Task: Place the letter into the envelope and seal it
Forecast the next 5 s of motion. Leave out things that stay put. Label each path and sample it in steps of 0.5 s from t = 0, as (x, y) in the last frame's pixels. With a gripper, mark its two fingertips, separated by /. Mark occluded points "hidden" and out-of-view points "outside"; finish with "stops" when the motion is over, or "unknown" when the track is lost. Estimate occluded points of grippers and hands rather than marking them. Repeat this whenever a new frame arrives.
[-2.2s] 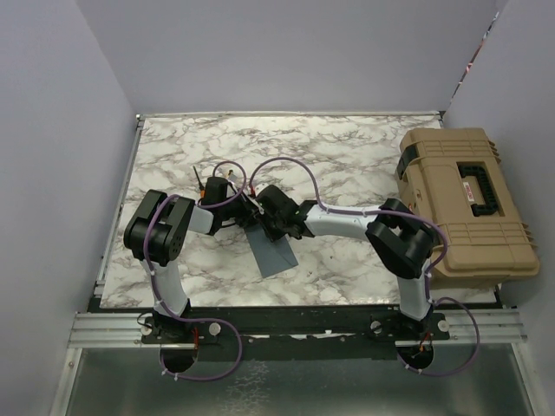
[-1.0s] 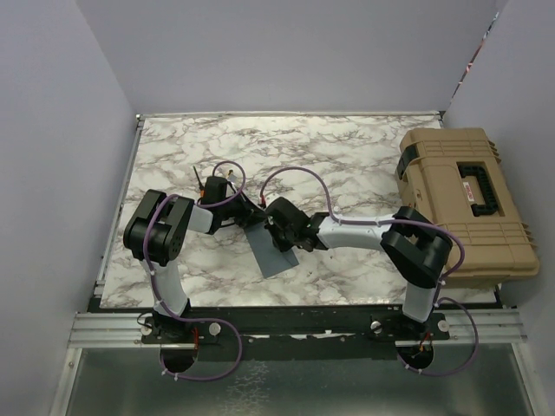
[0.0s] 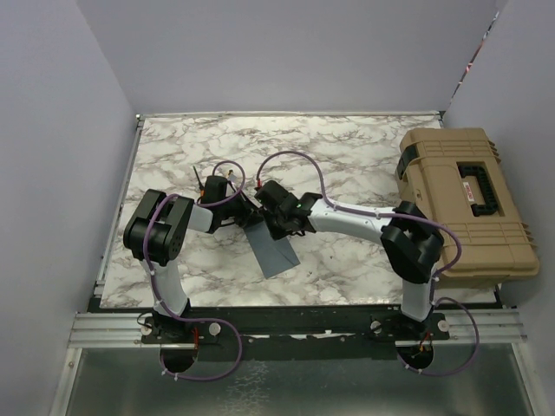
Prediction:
robot's left gripper: (268, 215)/(268, 215) (267, 215)/(267, 215) (267, 215)/(267, 215) (267, 215)/(267, 215) (267, 216)/(267, 216) (263, 212)/(265, 211) (239, 188)/(256, 180) (199, 184)/(226, 175) (198, 189)/(225, 180) (203, 192)/(229, 182) (207, 194)/(233, 185)
robot's right gripper: (273, 233)/(275, 232) (269, 234)/(271, 233) (271, 243)/(275, 240) (277, 244)/(278, 243) (290, 257)/(291, 256) (306, 258)/(309, 257) (314, 223)/(325, 215) (326, 224)/(333, 214) (327, 210)/(334, 200) (328, 207)/(336, 199) (332, 207)/(345, 198)

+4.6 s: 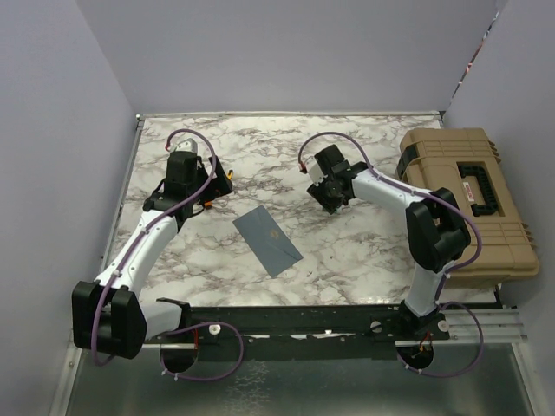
green and white glue stick: (333, 209) (330, 208) (330, 208) (326, 208) (318, 195) (294, 169) (278, 170) (278, 177) (277, 177) (276, 160) (277, 157)
robot's left gripper: (204, 192)/(230, 183) (207, 194)/(233, 185) (207, 194)/(233, 184) (206, 194)/(232, 184) (223, 185)/(246, 179) (268, 162)/(282, 168) (281, 163)/(288, 166) (284, 165)/(288, 167) (287, 169)/(289, 170) (287, 150)/(288, 150) (286, 148)/(287, 148)
robot's right gripper: (329, 209)/(338, 199) (332, 208)/(346, 199) (326, 214)/(337, 208) (330, 219)/(335, 216) (323, 204)/(324, 203) (286, 168)/(287, 168) (277, 183)/(277, 182) (277, 187)/(277, 187) (277, 187)/(277, 184) (280, 180)/(278, 179) (280, 170)/(279, 170)

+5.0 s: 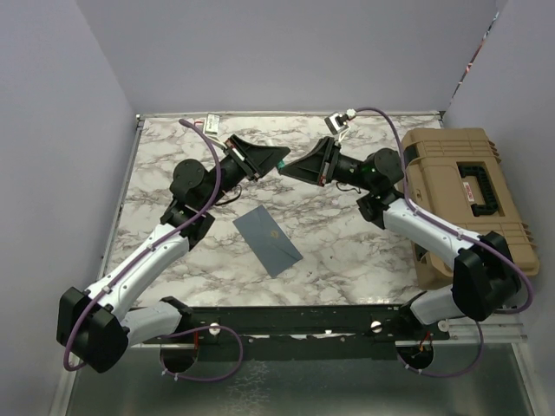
green and white glue stick: (277, 157) (271, 157) (273, 156) (273, 136) (277, 145) (277, 149) (273, 147) (265, 141) (260, 136) (268, 136) (275, 150)
robot's left gripper: (286, 148)/(287, 147) (275, 148)/(277, 146) (274, 148)/(276, 145) (283, 127)/(284, 126) (288, 134)/(289, 136) (288, 140)/(288, 142) (285, 139)/(285, 141) (274, 128)/(274, 129) (265, 125)/(266, 124) (280, 127)/(282, 128) (288, 143)/(290, 145)
robot's right gripper: (280, 170)/(279, 170) (272, 165)/(274, 163) (269, 166)/(280, 156) (312, 147)/(318, 142) (295, 163)/(289, 157) (294, 164)/(286, 157) (280, 163)/(277, 161) (267, 152)/(268, 151) (265, 145)/(266, 144) (277, 154)/(295, 141) (276, 178)/(283, 169)

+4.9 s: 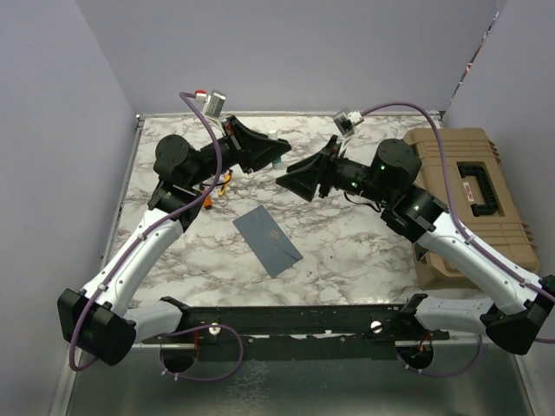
green and white glue stick: (275, 149) (272, 152) (261, 142) (256, 142) (267, 134) (258, 145) (257, 144) (254, 139) (253, 146) (241, 154) (234, 167)
robot's left gripper: (288, 142)/(290, 144) (287, 145)/(288, 148) (271, 131)/(273, 132) (256, 133)/(258, 130) (255, 138)/(263, 128) (253, 138)/(261, 131) (251, 145)/(260, 136) (258, 144)/(262, 141) (262, 145)/(263, 144) (244, 152)/(246, 152) (241, 170)/(244, 170)
robot's right gripper: (278, 177)/(287, 167) (269, 171)/(270, 167) (259, 153)/(261, 150) (256, 147)/(260, 144) (268, 146)/(272, 145) (256, 155)/(259, 154) (258, 156)/(261, 155) (257, 154)/(259, 152) (255, 159)/(258, 157) (285, 178)/(302, 174) (327, 202)/(344, 203)

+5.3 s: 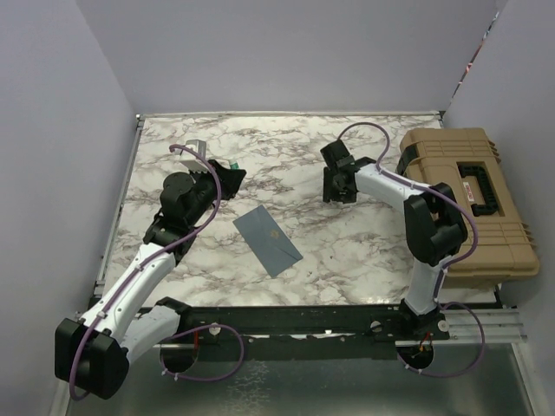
green and white glue stick: (235, 169) (236, 170) (239, 170) (262, 169) (283, 177) (293, 183) (295, 184) stops
robot's left gripper: (241, 170)/(243, 170) (242, 172)/(245, 172) (243, 171)/(245, 171) (260, 168)/(262, 169) (297, 185)/(299, 188) (297, 185)/(299, 188) (300, 186)/(302, 189) stops
robot's right gripper: (330, 200)/(344, 201) (336, 200)/(343, 201) (338, 202)/(342, 202) (334, 188)/(336, 188) (314, 179)/(315, 179) (311, 182)/(312, 182) (310, 175)/(311, 175) stops

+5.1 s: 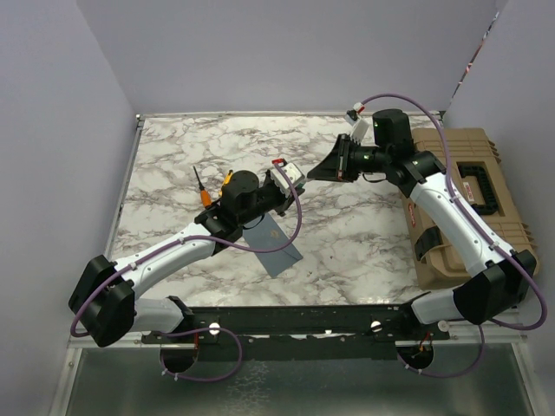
robot's left gripper: (302, 186)/(304, 189) (302, 187)/(304, 190) (301, 187)/(303, 190) (301, 187)/(303, 190) (301, 188)/(303, 190) (303, 188)/(305, 191) (303, 189)/(305, 192) (305, 193)/(306, 196) (306, 193)/(307, 196) (308, 205)/(308, 208) (309, 208)/(310, 212)
robot's right gripper: (311, 175)/(312, 176) (308, 176)/(309, 176) (310, 174)/(311, 175) (312, 177)/(313, 177) (311, 177)/(312, 178) (310, 178)/(311, 178) (310, 179)/(311, 180) (313, 186)/(314, 187) (313, 188)/(314, 188) (314, 203)/(315, 203) (315, 205)/(316, 206)

